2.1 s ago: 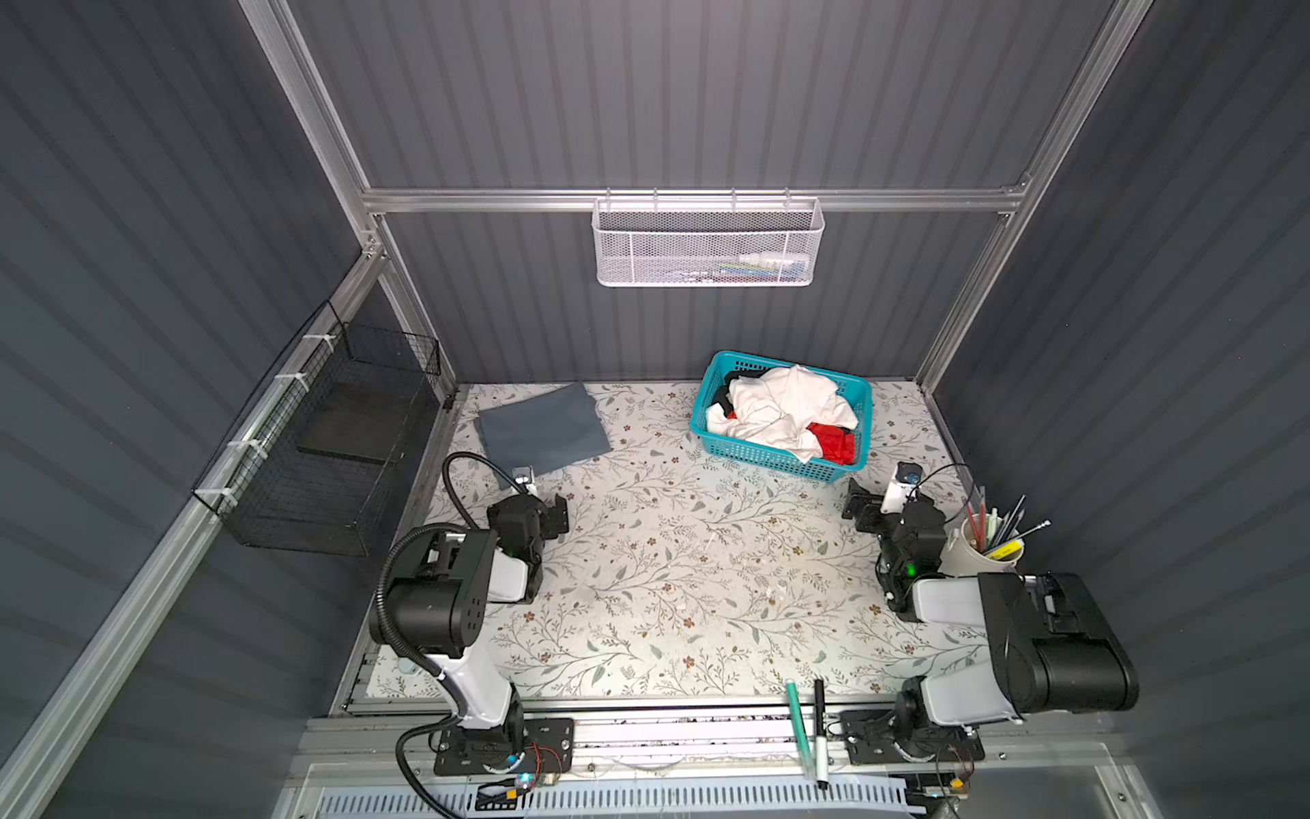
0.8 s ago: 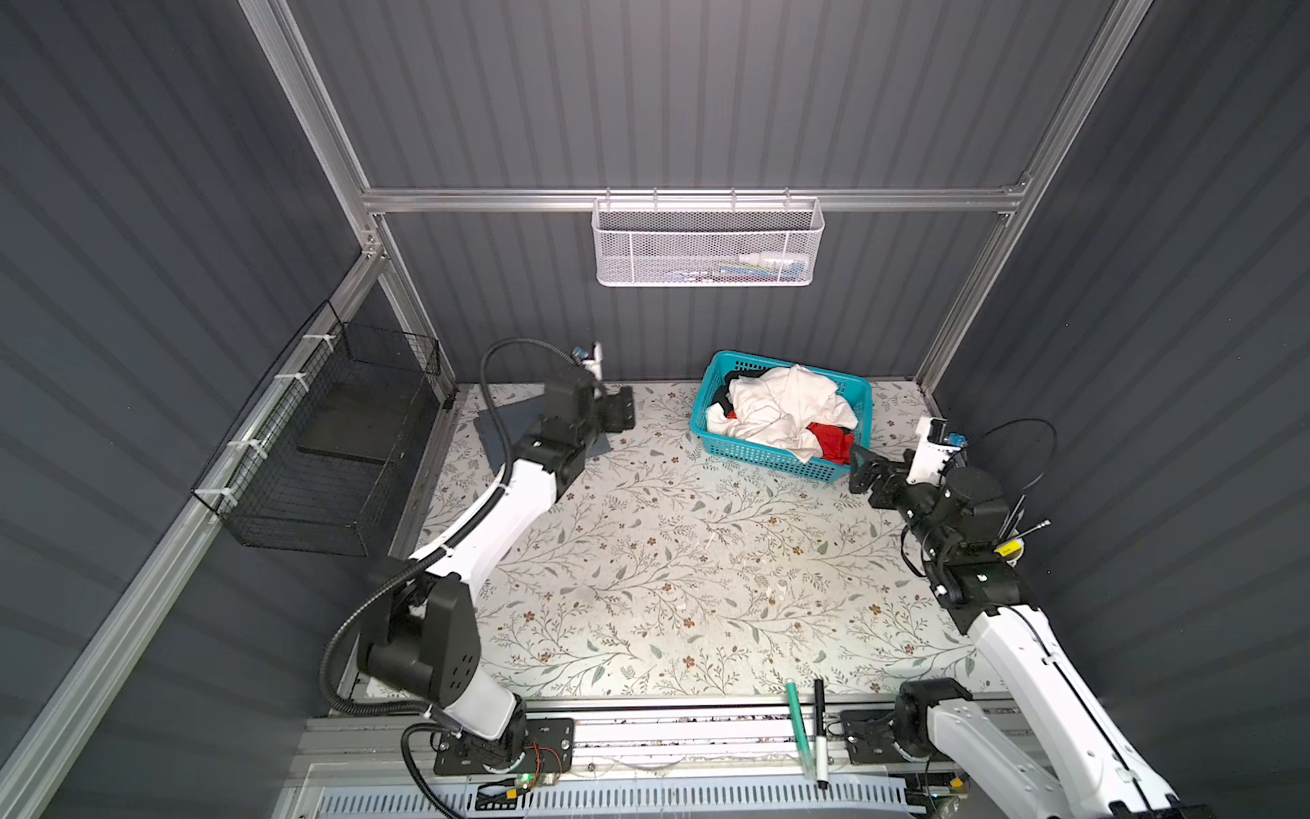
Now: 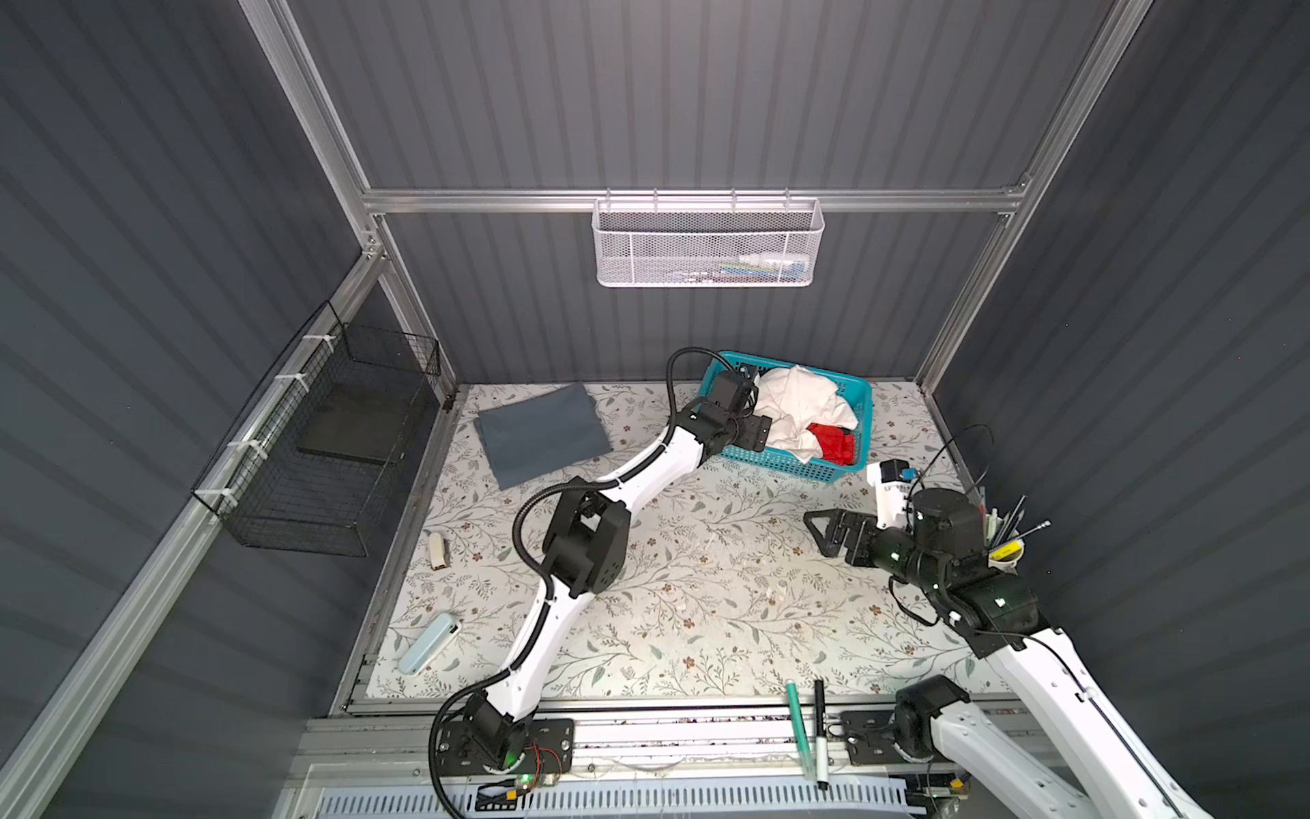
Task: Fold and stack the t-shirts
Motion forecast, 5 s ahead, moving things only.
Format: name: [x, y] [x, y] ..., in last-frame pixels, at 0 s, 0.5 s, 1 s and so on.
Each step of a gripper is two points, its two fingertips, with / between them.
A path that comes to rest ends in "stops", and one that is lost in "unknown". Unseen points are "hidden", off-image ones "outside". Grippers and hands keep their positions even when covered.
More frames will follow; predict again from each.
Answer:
white printed t-shirt: [782, 409] [782, 409] [782, 409] [782, 409] [782, 409] [786, 408] [761, 397] [573, 369] [608, 581] [631, 588] [631, 588]
left gripper: [741, 401]/[770, 432] [751, 405]/[773, 431] [762, 416]/[772, 426] [765, 417]/[772, 424] [764, 421]/[770, 427] [766, 409]/[772, 415] [737, 340]/[745, 344] [508, 231]/[518, 235] [641, 532]/[663, 543] [626, 528]/[657, 543] [609, 530]/[636, 545]
right gripper: [827, 555]/[804, 516] [827, 557]/[804, 516] [825, 559]/[802, 518] [825, 560]/[802, 518] [825, 559]/[803, 516] [827, 561]/[805, 518] [831, 559]/[811, 516] [831, 547]/[811, 504] [819, 541]/[798, 500] [751, 463]/[749, 430] [682, 432]/[678, 399]

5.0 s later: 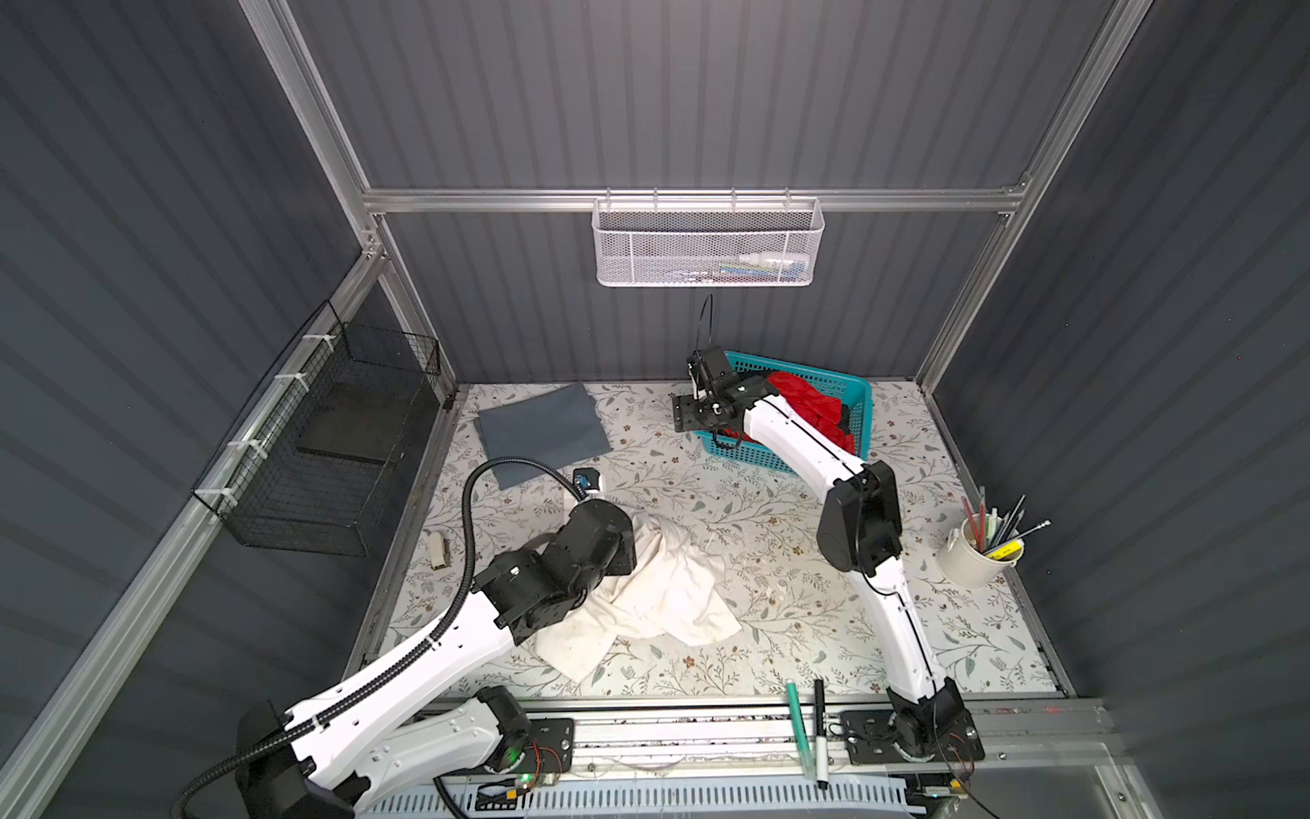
white printed t-shirt: [631, 588] [631, 588] [631, 588] [631, 588] [627, 583] [622, 577] [638, 564] [674, 539] [719, 517] [698, 532] [698, 532]
teal plastic basket: [786, 416] [790, 416] [844, 419] [887, 409] stops
red t-shirt: [792, 418] [796, 418] [851, 418] [891, 411] stops
black garment: [745, 395] [751, 393] [798, 399] [832, 397] stops
left gripper: [608, 530]/[635, 545] [608, 530]/[635, 545] [624, 530]/[651, 545] [661, 545]/[678, 567] [726, 591]/[712, 627] [744, 622]/[733, 641] [761, 536]/[759, 544] [734, 439]/[738, 446] [619, 469]/[624, 480] [649, 523]/[651, 552] [773, 520]/[761, 554]
right gripper: [678, 430]/[673, 397] [686, 438]/[684, 407] [746, 449]/[744, 419] [800, 445]/[795, 416] [802, 459]/[796, 429] [820, 521]/[813, 490] [831, 542]/[824, 511] [835, 545]/[828, 512] [828, 546]/[818, 515] [815, 550]/[802, 522] [818, 552]/[810, 524]

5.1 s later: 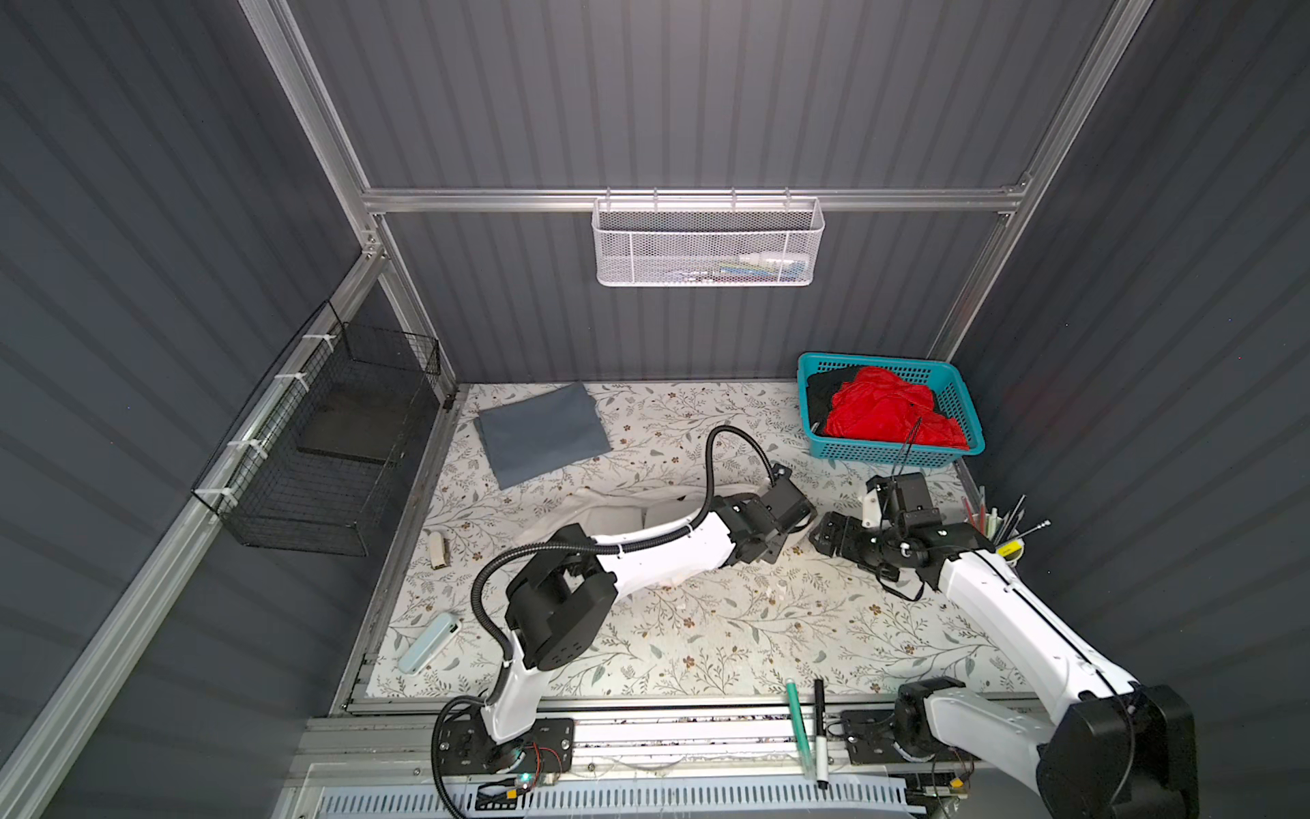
white printed t-shirt: [698, 532] [698, 532] [705, 497] [712, 441] [685, 487] [659, 532] stops
left gripper: [790, 520]/[776, 555] [769, 520]/[762, 545] [718, 472]/[723, 480] [649, 410]/[658, 417] [638, 459]/[653, 469] [626, 508]/[649, 522] [633, 498]/[655, 510] [637, 500]/[657, 510] [643, 504]/[653, 510] [645, 508]/[651, 512] [654, 487]/[660, 491]
right gripper: [819, 553]/[811, 524] [801, 532]/[796, 511] [804, 459]/[802, 451] [820, 385]/[818, 375] [805, 465]/[803, 450] [790, 545]/[788, 524] [790, 552]/[789, 528] [796, 559]/[796, 534] [806, 561]/[806, 541] [802, 555]/[802, 547] [819, 543]/[819, 535]

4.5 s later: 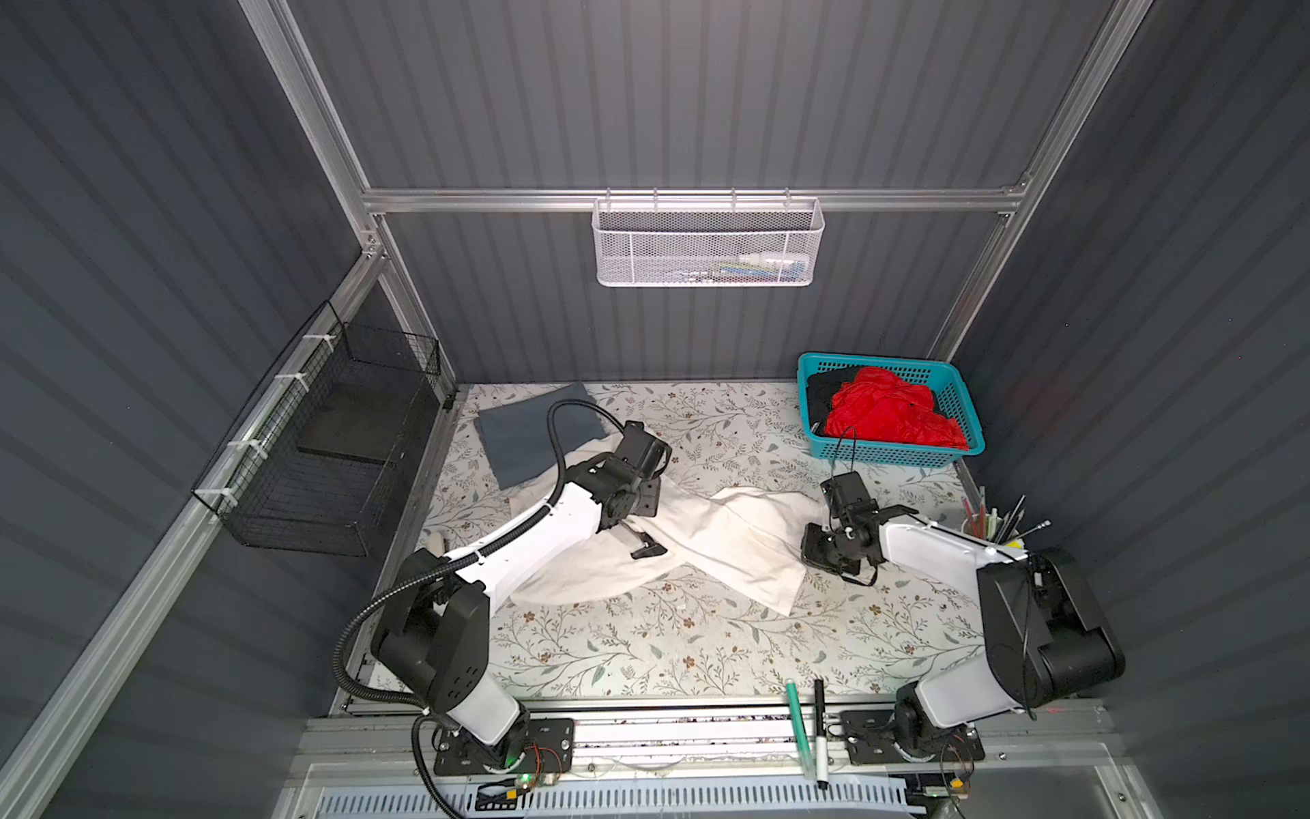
white printed t-shirt: [659, 532] [664, 535] [681, 534] [689, 533] [688, 534] [688, 534] [690, 522] [702, 463] [690, 420] [683, 437] [675, 455]
left gripper: [645, 508]/[651, 512] [654, 487]/[660, 491] [665, 458]/[671, 462] [673, 447]/[680, 451] [678, 448]/[688, 452] [680, 447]/[696, 451] [672, 433]/[678, 437] [612, 346]/[620, 350] [485, 287]/[493, 291] [518, 310]/[526, 314] [551, 334]/[559, 338]
right gripper: [802, 555]/[802, 547] [819, 543]/[819, 535] [873, 534]/[873, 526] [893, 537]/[893, 529] [881, 543]/[881, 534] [873, 544]/[873, 534] [872, 523]/[872, 517] [893, 436]/[893, 430] [958, 352]/[958, 344] [882, 332]/[881, 324] [806, 311]/[804, 303]

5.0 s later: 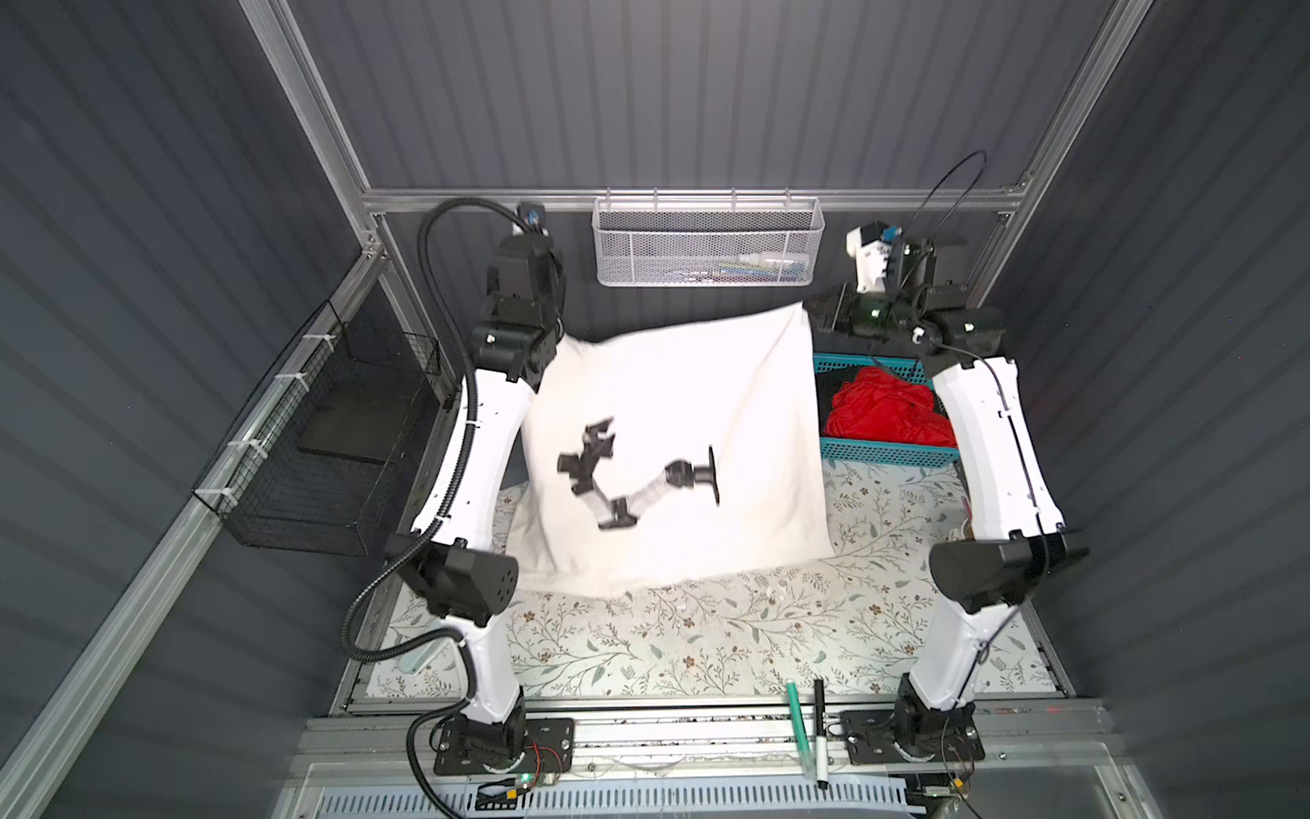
white printed t-shirt: [675, 455] [666, 463] [661, 479] [667, 513] [665, 524] stops
left gripper: [551, 334]/[559, 338] [534, 434]/[542, 438] [526, 531]/[534, 535] [544, 586]/[560, 594] [561, 589]/[588, 609] [622, 587]/[634, 619] [626, 597]/[638, 627] [633, 611]/[644, 638] [614, 608]/[622, 630] stops
right gripper: [806, 311]/[804, 303] [817, 422]/[815, 415] [828, 520]/[826, 514] [845, 558]/[845, 548] [843, 563]/[844, 546] [774, 536]/[777, 515] stops

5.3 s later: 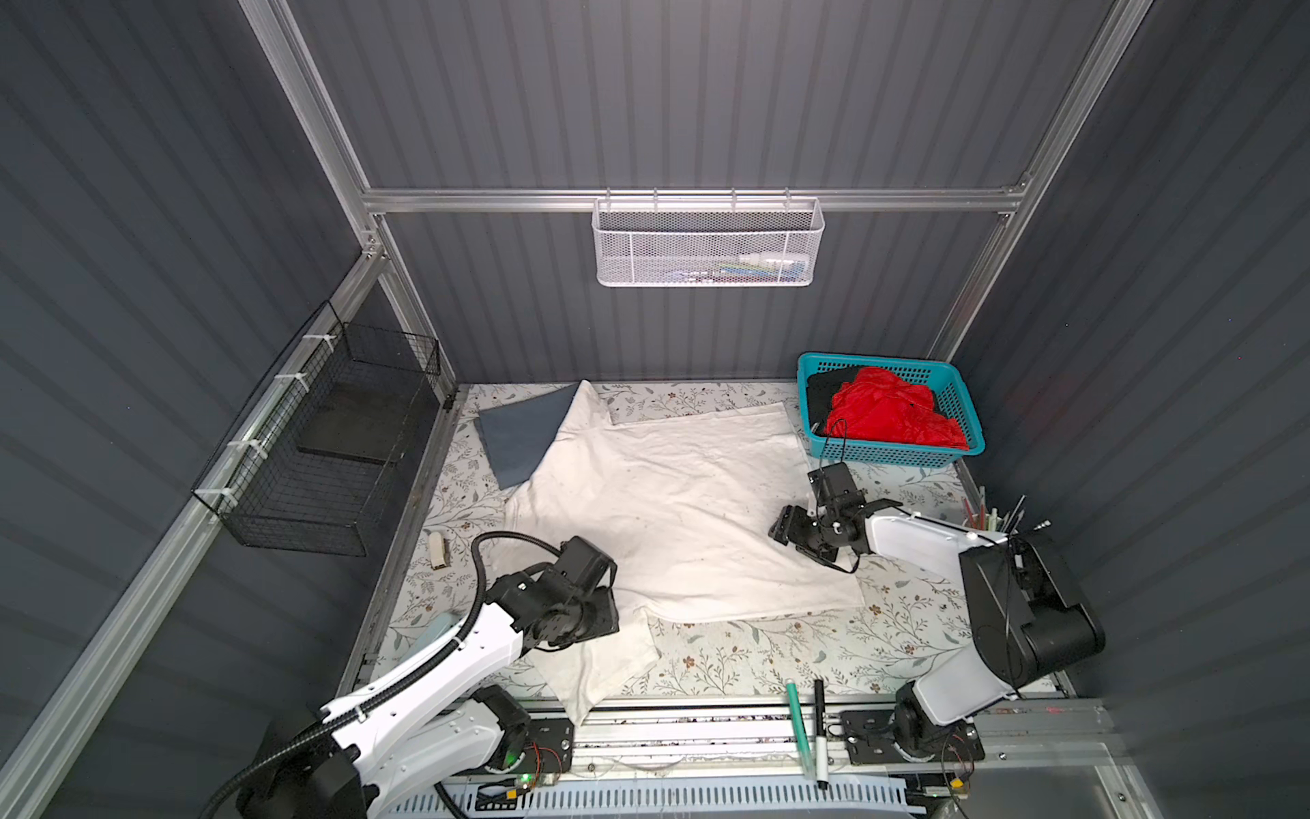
white printed t-shirt: [665, 530] [667, 535] [669, 541] [672, 549] [676, 556] [682, 567] stops
left gripper: [606, 610]/[612, 622] [602, 604]/[608, 617] [601, 593]/[607, 608] [604, 576]/[611, 592] [607, 560]/[615, 576] [599, 489]/[615, 500] [607, 437]/[626, 441] [616, 418]/[632, 420] [620, 422]/[628, 424] [616, 409]/[628, 412] [568, 408]/[589, 408]
right gripper: [772, 536]/[776, 522] [781, 559]/[785, 546] [786, 575]/[790, 563] [786, 579]/[790, 567] [786, 584]/[790, 572] [785, 579]/[789, 564] [767, 547]/[769, 525] [755, 541]/[759, 518] [753, 545]/[757, 522] stops

